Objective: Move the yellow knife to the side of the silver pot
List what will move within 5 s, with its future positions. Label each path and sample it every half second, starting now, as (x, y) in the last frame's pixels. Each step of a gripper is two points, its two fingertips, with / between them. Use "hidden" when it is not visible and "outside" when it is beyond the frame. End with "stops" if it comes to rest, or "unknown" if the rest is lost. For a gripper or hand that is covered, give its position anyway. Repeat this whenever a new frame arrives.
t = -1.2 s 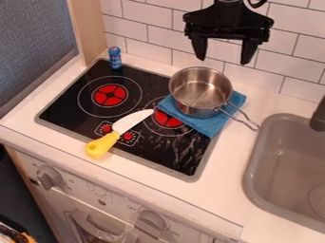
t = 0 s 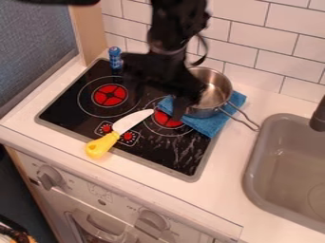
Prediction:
yellow-handled toy knife: (116, 134) (116, 134) (118, 135) (120, 136) (123, 130) (128, 114) (132, 97) (162, 103) (177, 130) (183, 135) (186, 139)
black robot gripper: (133, 102)/(176, 119) (102, 130)/(136, 147) (101, 137)/(127, 151) (107, 138)/(126, 149) (112, 133)/(128, 140) (118, 118)/(135, 121) (123, 103)/(142, 101) (153, 110)/(170, 104) (175, 143)/(189, 132) (182, 148)/(196, 138) (182, 150)/(197, 140)

